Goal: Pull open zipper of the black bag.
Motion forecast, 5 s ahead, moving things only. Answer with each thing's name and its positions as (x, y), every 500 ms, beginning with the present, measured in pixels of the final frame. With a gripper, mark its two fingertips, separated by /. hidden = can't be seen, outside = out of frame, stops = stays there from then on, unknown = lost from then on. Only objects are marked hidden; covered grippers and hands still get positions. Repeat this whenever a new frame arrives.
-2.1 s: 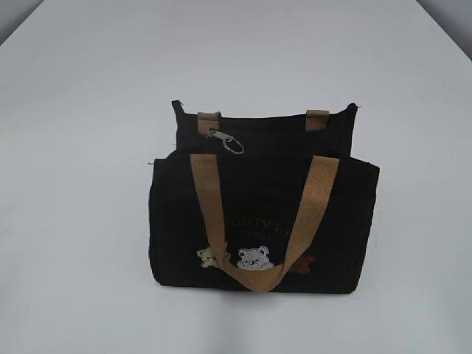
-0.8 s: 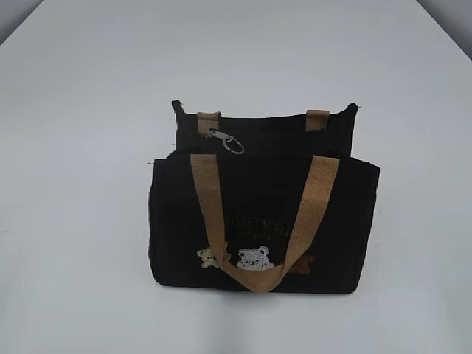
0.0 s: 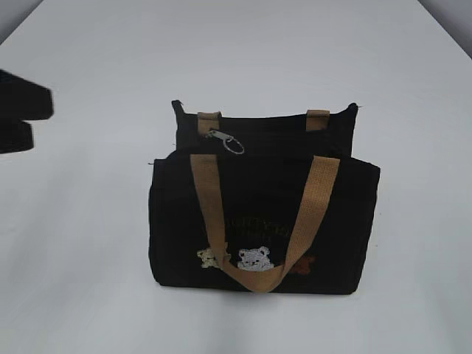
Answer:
robot's left gripper: (27, 138)/(47, 114) (159, 150)/(182, 130) (182, 150)/(200, 136) (199, 144)/(200, 143) (198, 130)/(198, 130) (198, 132)/(198, 131) (198, 131)/(198, 131) (197, 131)/(198, 130) (197, 131)/(198, 131) (199, 130)/(200, 129) (202, 128)/(203, 128)
robot's right gripper: outside outside outside (363, 164)/(398, 138) (251, 158)/(271, 123) (222, 166)/(238, 127) (225, 154)/(238, 124) (215, 160)/(229, 133) (236, 160)/(242, 146) (262, 150)/(263, 148) (295, 140)/(296, 139)

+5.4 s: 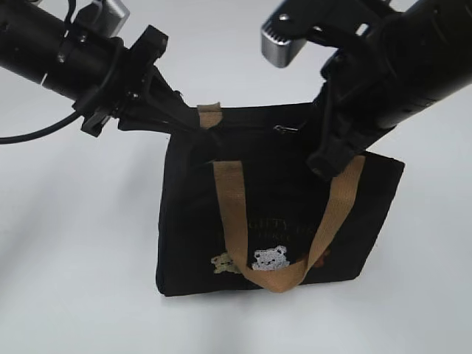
black tote bag with tan handles: (271, 198) (271, 197) (268, 198) (262, 199) stops
robot's left gripper: (199, 128)/(200, 128) (197, 127)/(198, 126) (197, 126)/(197, 126) (130, 113)/(155, 109) outside outside stops
robot's right gripper: (301, 143)/(301, 142) (407, 127)/(407, 127) (429, 129)/(429, 129) (437, 182)/outside outside outside stops

